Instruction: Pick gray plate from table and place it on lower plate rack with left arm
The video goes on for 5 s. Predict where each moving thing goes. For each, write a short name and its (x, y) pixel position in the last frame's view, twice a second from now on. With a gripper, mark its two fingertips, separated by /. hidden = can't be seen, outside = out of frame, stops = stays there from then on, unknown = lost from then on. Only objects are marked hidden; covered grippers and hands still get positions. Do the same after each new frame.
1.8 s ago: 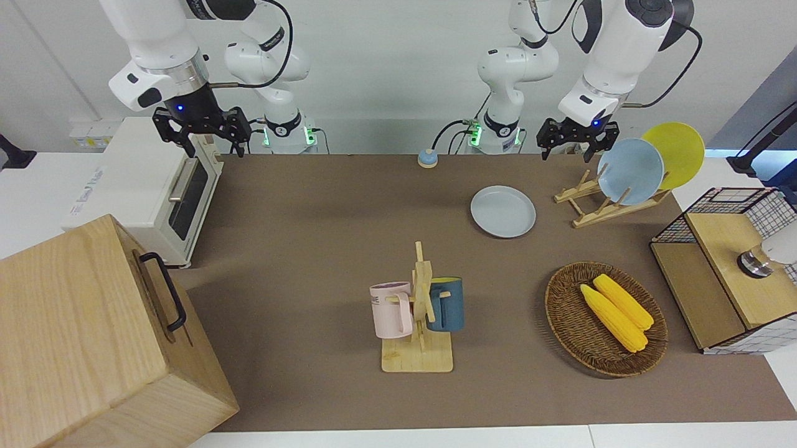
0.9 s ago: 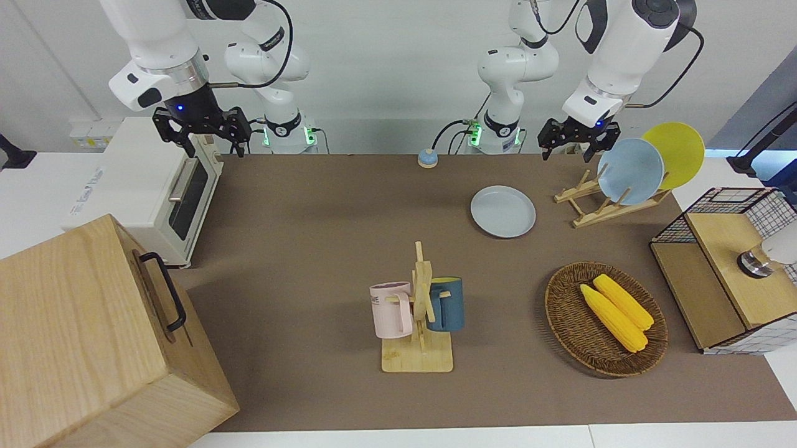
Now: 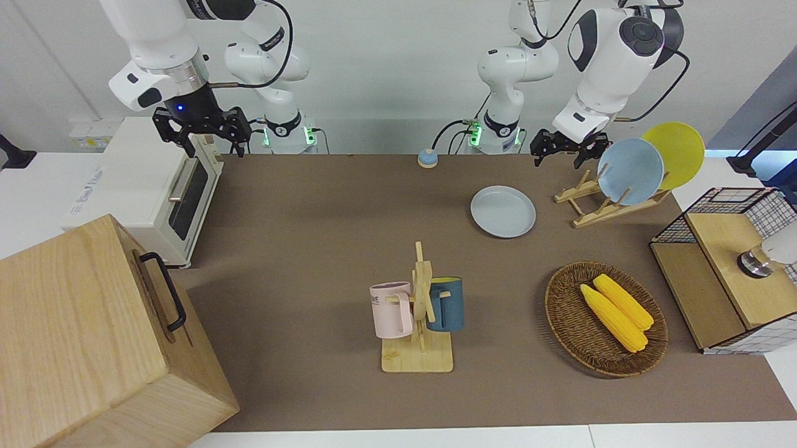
robot's left gripper: (538, 164)/(575, 165) (531, 177)/(565, 178) (525, 184)/(557, 185) (519, 193)/(551, 193) (515, 199)/(545, 199) (513, 204)/(542, 204) (512, 208)/(541, 208) (511, 209)/(540, 209) (522, 212)/(529, 212) (525, 212)/(526, 212) (532, 202)/(533, 202)

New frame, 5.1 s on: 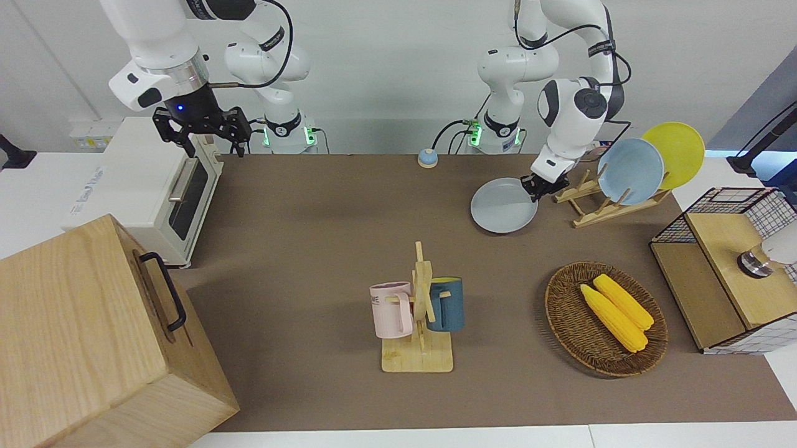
gray plate: (504, 205) (520, 177) (544, 167) (575, 157) (592, 153) (594, 159) (592, 170) (593, 177) (591, 180) stops
robot's left gripper: (535, 199)/(535, 199) (552, 171)/(553, 171) (570, 160)/(570, 160) (615, 137)/(616, 136) (622, 124)/(623, 124) (622, 130)/(622, 130) (611, 142)/(612, 142) (611, 148)/(611, 148) (607, 152)/(607, 152) (605, 155)/(605, 155) (599, 161)/(609, 151)

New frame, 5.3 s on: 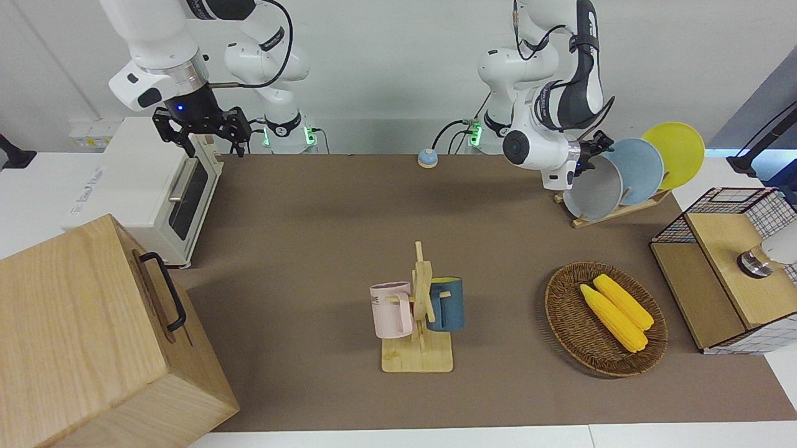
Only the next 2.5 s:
robot's left gripper: (595, 164)/(611, 148) (591, 169)/(616, 143) (578, 157)/(610, 131) (546, 147)/(580, 127) (526, 139)/(565, 132) (526, 142)/(568, 143)

